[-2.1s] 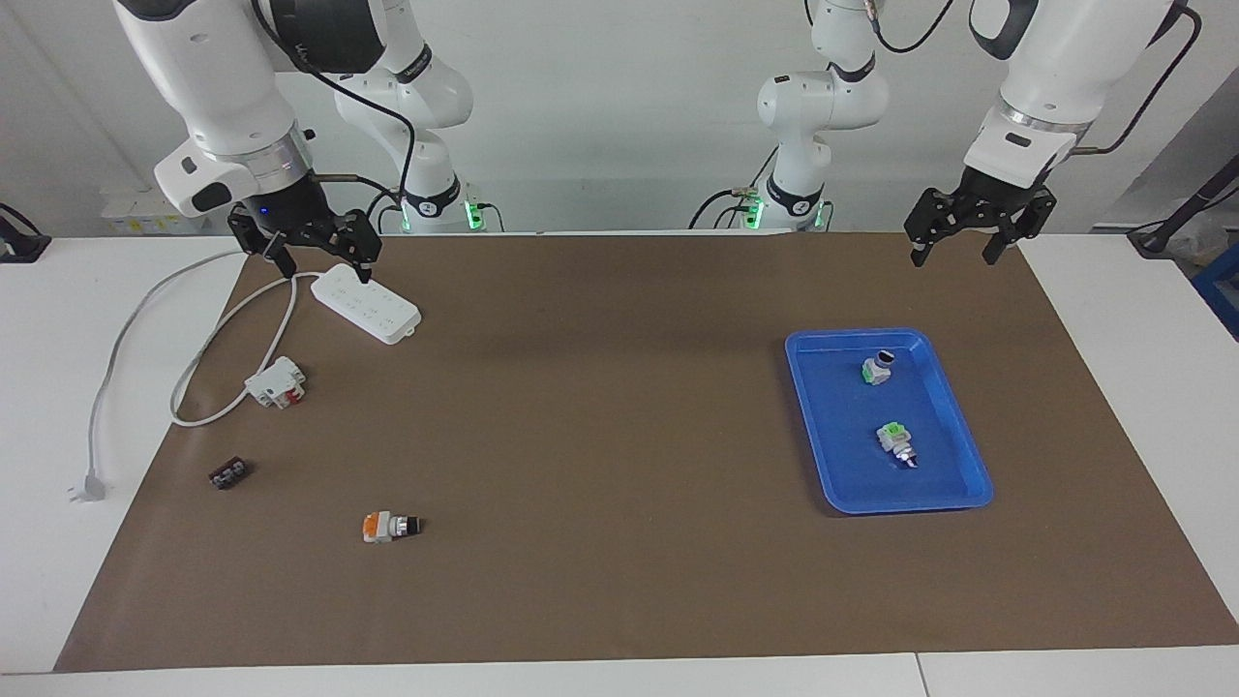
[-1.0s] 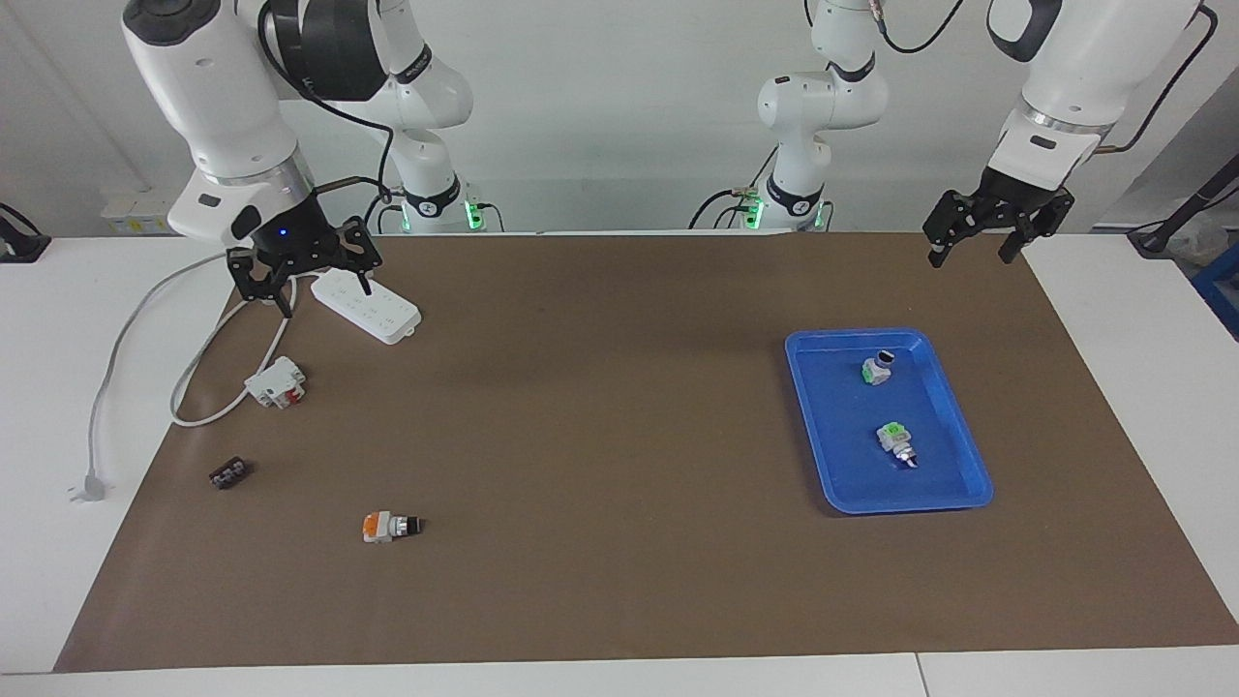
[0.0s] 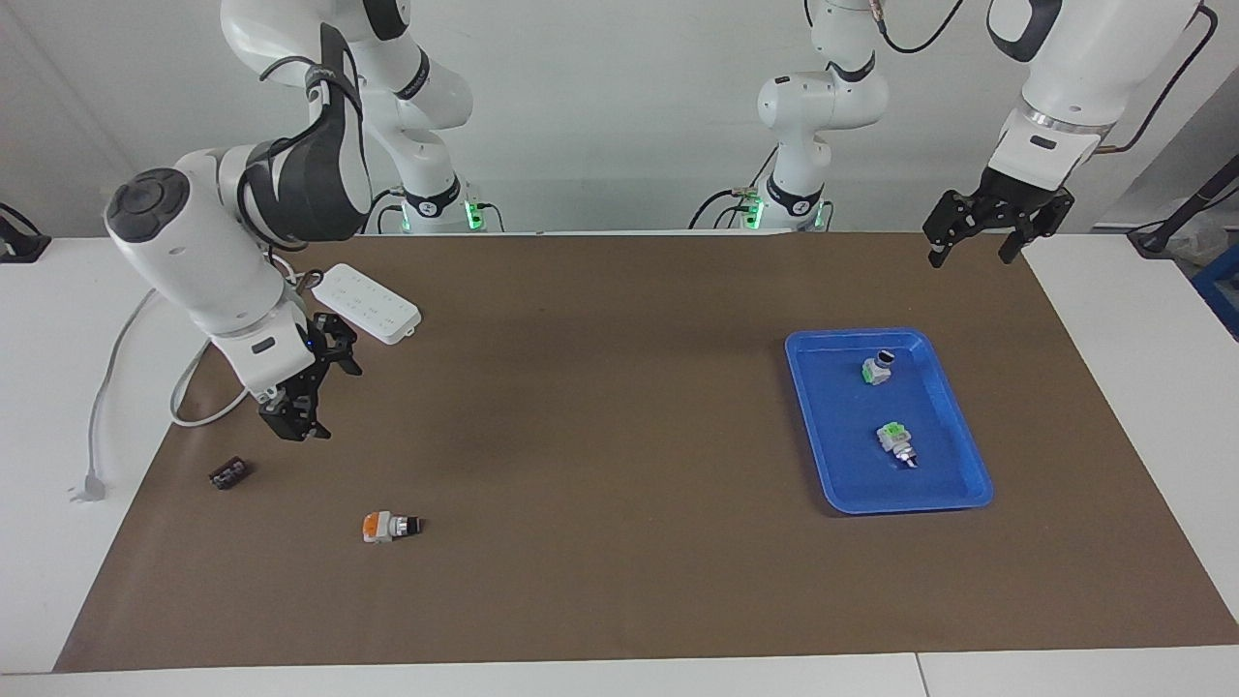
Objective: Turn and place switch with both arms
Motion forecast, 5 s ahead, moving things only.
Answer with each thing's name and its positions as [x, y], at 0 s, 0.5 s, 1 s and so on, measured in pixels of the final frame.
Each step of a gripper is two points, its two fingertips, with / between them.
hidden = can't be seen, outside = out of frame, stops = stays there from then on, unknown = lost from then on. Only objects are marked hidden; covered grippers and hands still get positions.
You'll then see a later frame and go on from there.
white and orange switch with black knob: [389, 527] [389, 527] [389, 527] [389, 527] [386, 527] [382, 527] [407, 502] [482, 433] [558, 365] [629, 314] [672, 299]
robot's left gripper: [937, 262]/[1003, 257] [937, 262]/[1003, 257] [937, 262]/[1003, 257] [937, 262]/[1003, 257] [937, 262]/[1003, 257] [937, 263]/[1003, 257] [934, 264]/[1000, 259] [892, 264]/[949, 265] [842, 264]/[881, 270] [787, 274]/[802, 279] [727, 276]/[734, 280]
robot's right gripper: [326, 436]/[355, 379] [363, 483]/[379, 424] [373, 529]/[383, 470] [371, 554]/[379, 498] [378, 557]/[383, 503] [378, 544]/[380, 520] [369, 537]/[374, 512] [441, 455]/[443, 430] [553, 377]/[547, 356] [621, 341]/[614, 323] [663, 324]/[658, 307]

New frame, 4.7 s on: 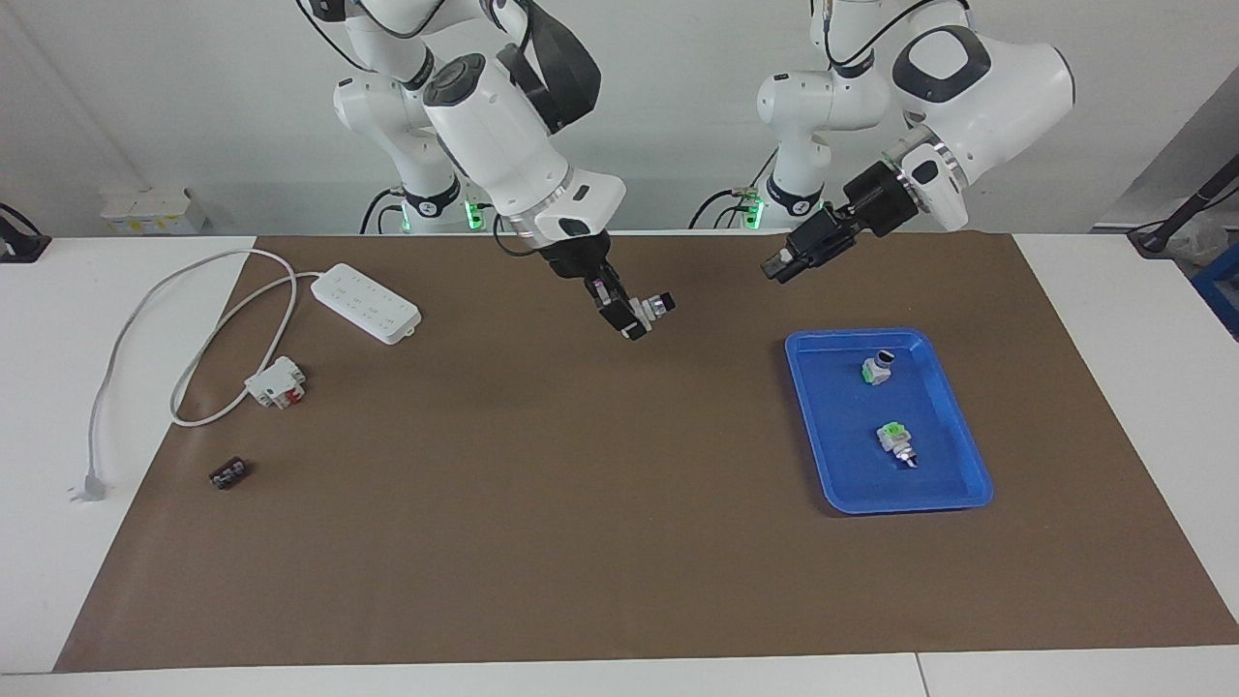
white and orange switch with black knob: [648, 310] [680, 296] stops
robot's left gripper: [767, 275]/[778, 279] [714, 274]/[720, 278] [707, 279]/[711, 282] [706, 293]/[709, 296] [697, 295]/[699, 297] stops
robot's right gripper: [639, 335]/[632, 318] [670, 322]/[665, 304] stops

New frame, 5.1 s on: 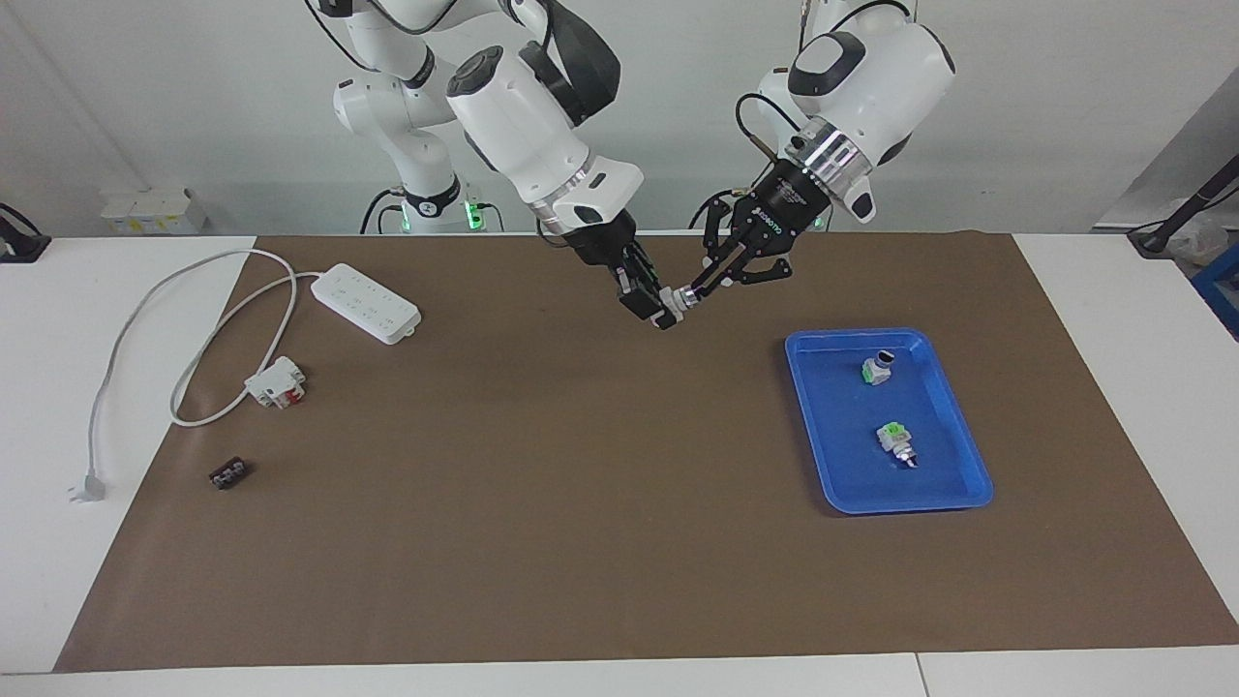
white and orange switch with black knob: [679, 298] [699, 324] [721, 334] [782, 347] [841, 346] [853, 345] [841, 358] [817, 362] stops
robot's left gripper: [703, 296]/[697, 290] [727, 306]/[721, 301] [743, 314]/[738, 310] [797, 333]/[795, 329] [866, 330]/[867, 327] [864, 330]/[868, 328] [856, 346]/[866, 344] [867, 319]/[909, 312] [903, 253]/[952, 244] [911, 255]/[975, 247] [915, 274]/[978, 267]
robot's right gripper: [669, 325]/[666, 307] [666, 331]/[660, 295] [647, 342]/[644, 301] [573, 368]/[593, 317] [514, 372]/[558, 324] [477, 367]/[540, 331] [353, 348]/[428, 327] [266, 313]/[339, 313] [288, 297]/[355, 306] stops

